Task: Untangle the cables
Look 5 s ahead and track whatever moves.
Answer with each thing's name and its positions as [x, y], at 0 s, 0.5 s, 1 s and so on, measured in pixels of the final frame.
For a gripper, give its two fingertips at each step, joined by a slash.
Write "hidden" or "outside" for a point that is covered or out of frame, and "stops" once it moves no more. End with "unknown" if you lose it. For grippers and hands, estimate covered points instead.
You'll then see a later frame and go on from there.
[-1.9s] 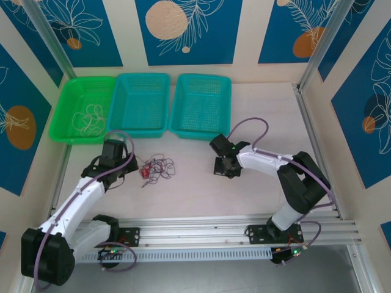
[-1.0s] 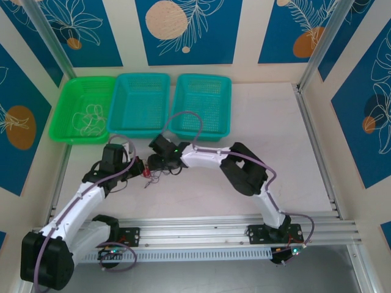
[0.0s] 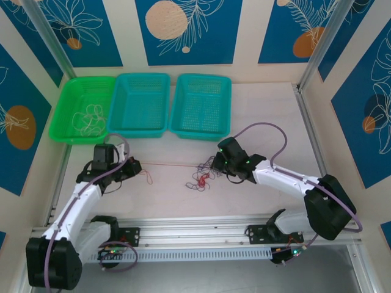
thin red cable: [166, 168] [180, 173] [188, 174] [191, 171] [189, 161] [176, 149] [163, 137] [149, 113] [146, 106] stops
dark purple cable: [206, 172] [210, 172] [208, 169] [208, 168] [217, 170] [218, 174] [220, 178] [223, 180] stops
dark purple cable: [210, 168] [213, 169] [211, 167] [211, 166] [220, 169] [221, 173] [222, 178] [226, 180] stops
robot's left gripper: [139, 166]/[139, 166] [141, 161]/[156, 163] [169, 156]/[182, 169] [187, 161]/[194, 170] [187, 152]/[187, 152] [184, 153]/[184, 153] [166, 136]/[166, 136] [135, 92]/[135, 92] [131, 86]/[142, 86] [139, 100]/[152, 99] [178, 161]/[189, 163]
robot's right gripper: [217, 163]/[217, 163] [220, 168]/[220, 168] [214, 159]/[214, 159] [213, 159]/[213, 159] [229, 170]/[232, 170] [208, 169]/[217, 167] [202, 173]/[211, 172] [208, 159]/[220, 158] [219, 160]/[232, 161] [223, 165]/[236, 168] [218, 173]/[232, 176]

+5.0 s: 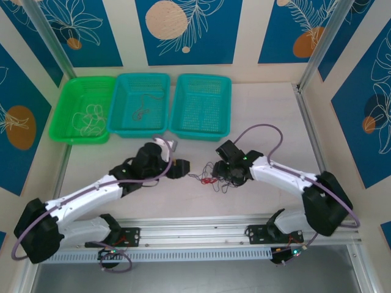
bunched red cable: [209, 181] [209, 181] [209, 181] [209, 181] [189, 167] [170, 164] [167, 142] [146, 104] [144, 107] hidden [145, 110]
thin black cable: [209, 178] [210, 178] [211, 178] [211, 178] [225, 173] [245, 183] [241, 186] [239, 187] [239, 187] [239, 187] [233, 190]
dark purple cable: [224, 180] [223, 180] [220, 181] [221, 181] [250, 184] [264, 189] [259, 186] [258, 185] [258, 185] [257, 185] [246, 183]
dark purple cable: [227, 180] [226, 179] [223, 179] [224, 179] [252, 183] [266, 189] [262, 186] [261, 186] [261, 186] [260, 186] [249, 183]
robot's left gripper: [179, 162]/[190, 164] [188, 184]/[200, 181] [197, 187]/[204, 183] [203, 182]/[203, 182] [185, 171]/[185, 171] [164, 169]/[164, 169] [162, 156]/[162, 156] [140, 97]/[140, 97] [139, 98]/[145, 96] [151, 100]/[158, 101] [191, 169]/[197, 174]
robot's right gripper: [218, 173]/[231, 176] [216, 176]/[217, 176] [212, 176]/[212, 176] [214, 175]/[215, 175] [245, 176]/[245, 176] [263, 182]/[263, 182] [243, 171]/[253, 178] [239, 152]/[250, 159] [241, 158]/[253, 166] [254, 171]/[266, 181] [247, 180]/[247, 181]

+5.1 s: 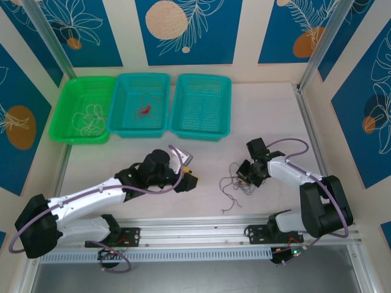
thin black cable: [231, 190] [218, 192] [219, 192] [219, 193] [201, 180] [180, 164] [164, 161] [148, 158] [138, 150] [152, 120] [177, 84]
dark purple cable: [243, 183] [216, 176] [218, 176] [217, 176] [230, 173] [247, 168] [253, 169] [259, 169] [265, 170] stops
dark purple cable: [246, 183] [217, 175] [220, 174] [218, 174] [231, 171] [248, 166] [254, 167] [261, 167] [266, 168] [269, 169] [270, 169]
robot's left gripper: [191, 172]/[198, 178] [187, 181]/[197, 185] [203, 188]/[211, 190] [208, 190]/[209, 190] [196, 174]/[196, 174] [144, 156]/[144, 156] [150, 156]/[150, 156] [130, 145]/[130, 145] [124, 134]/[124, 134] [130, 100]/[130, 100] [154, 31]/[154, 31]
robot's right gripper: [241, 179]/[241, 179] [216, 168]/[217, 170] [221, 165]/[224, 167] [219, 167]/[228, 172] [224, 171]/[224, 171] [254, 165]/[254, 165] [233, 157]/[242, 161] [248, 165]/[249, 165] [263, 163]/[264, 166] [255, 135]/[260, 141] [246, 126]/[256, 137]

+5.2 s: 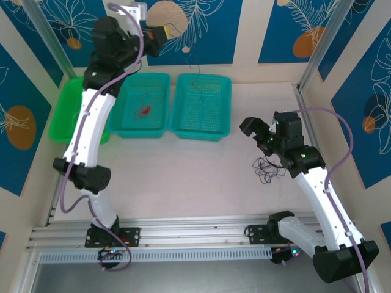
thin black cable: [190, 67] [201, 92] [205, 110] stops
dark purple cable: [266, 170] [266, 170] [266, 170] [266, 170] [260, 166] [245, 161] [217, 172] [208, 173] [215, 168] [214, 167] [199, 172]
dark purple cable: [270, 169] [270, 169] [270, 169] [269, 169] [262, 165] [248, 159] [220, 172] [212, 172] [229, 169] [250, 170] [241, 172]
robot's left gripper: [168, 28]/[168, 28] [192, 74]/[192, 74] [187, 87]/[202, 91] [181, 87]/[197, 98] [169, 133]/[186, 142] [174, 139]/[191, 142] [191, 165]/[197, 164] [196, 170]/[200, 169] [190, 163]/[190, 163] [151, 152]/[151, 152] [148, 161]/[148, 161]
robot's right gripper: [244, 125]/[258, 138] [246, 128]/[259, 141] [257, 135]/[269, 151] [270, 150]/[280, 168] [266, 167]/[266, 167] [248, 154]/[248, 154] [218, 167]/[218, 167] [209, 167]/[209, 167] [234, 162]/[235, 163] [266, 167]/[268, 171] [252, 154]/[262, 161]

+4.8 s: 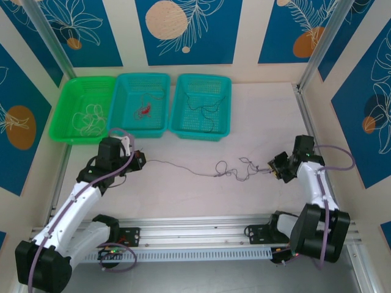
dark purple cable: [200, 169] [198, 176] [198, 177] [198, 172] [196, 165] [205, 167] [216, 167] [234, 160] stops
dark purple cable: [248, 169] [231, 177] [228, 178] [236, 175] [256, 164] [264, 157] [268, 150] [260, 141] [252, 138] [253, 136] [255, 135]
robot's left gripper: [144, 157]/[144, 157] [149, 163]/[149, 163] [148, 162]/[148, 162] [142, 163]/[142, 163] [118, 162]/[118, 162] [103, 169]/[103, 169] [116, 168]/[127, 159] [192, 153]/[204, 164] [227, 153]/[237, 172] [233, 142]/[245, 161] [239, 148]/[239, 148]
robot's right gripper: [270, 166]/[273, 170] [229, 163]/[241, 169] [211, 167]/[226, 166] [233, 166]/[233, 166] [283, 157]/[283, 157] [319, 158]/[319, 158] [287, 137]/[288, 137] [274, 121]/[274, 122] [266, 118]/[266, 118] [265, 115]/[265, 116] [278, 117]/[278, 117]

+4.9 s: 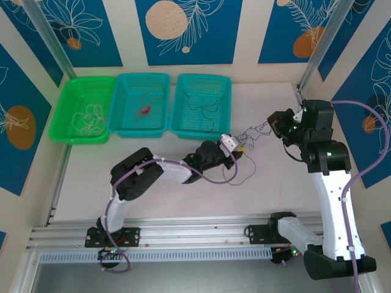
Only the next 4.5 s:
dark purple cable: [236, 161] [221, 160] [205, 160] [187, 160] [161, 163] [165, 152] [160, 109] [178, 62] [206, 101] [206, 117]
dark purple cable: [254, 135] [262, 133] [270, 132] [279, 130] [293, 128] [275, 145] [253, 164] [252, 164] stops
robot's left gripper: [242, 146]/[243, 148] [220, 148]/[220, 148] [183, 153]/[183, 153] [169, 145]/[169, 145] [131, 145]/[131, 145] [145, 126]/[145, 126] [149, 64]/[149, 64] [167, 27]/[167, 27] [196, 69]/[196, 69] [184, 91]/[197, 94]
robot's right gripper: [270, 117]/[271, 117] [313, 116]/[313, 117] [342, 117]/[342, 117] [314, 117]/[314, 117] [338, 128]/[338, 128] [297, 128]/[297, 128] [268, 149]/[268, 149] [268, 148]/[268, 148] [268, 148]/[268, 149] [263, 145]/[263, 145]

